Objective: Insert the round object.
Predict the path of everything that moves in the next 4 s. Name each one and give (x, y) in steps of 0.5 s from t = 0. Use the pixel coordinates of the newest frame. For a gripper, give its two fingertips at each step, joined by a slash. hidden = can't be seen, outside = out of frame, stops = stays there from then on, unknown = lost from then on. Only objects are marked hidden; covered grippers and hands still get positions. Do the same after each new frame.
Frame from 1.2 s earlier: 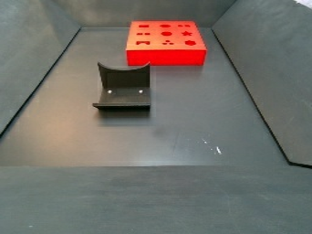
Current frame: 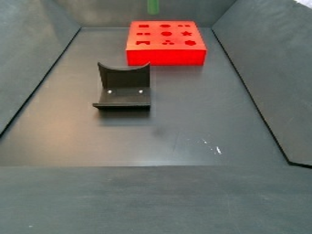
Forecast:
green round peg: (153, 5) (157, 8) (161, 9) (162, 13) (165, 16) (168, 19) (168, 24) (169, 27) (170, 28)
robot gripper: outside outside outside outside (158, 13)/(170, 12) (161, 16)/(174, 16) (162, 22)/(175, 22) (163, 25)/(175, 25) (164, 27)/(176, 27)

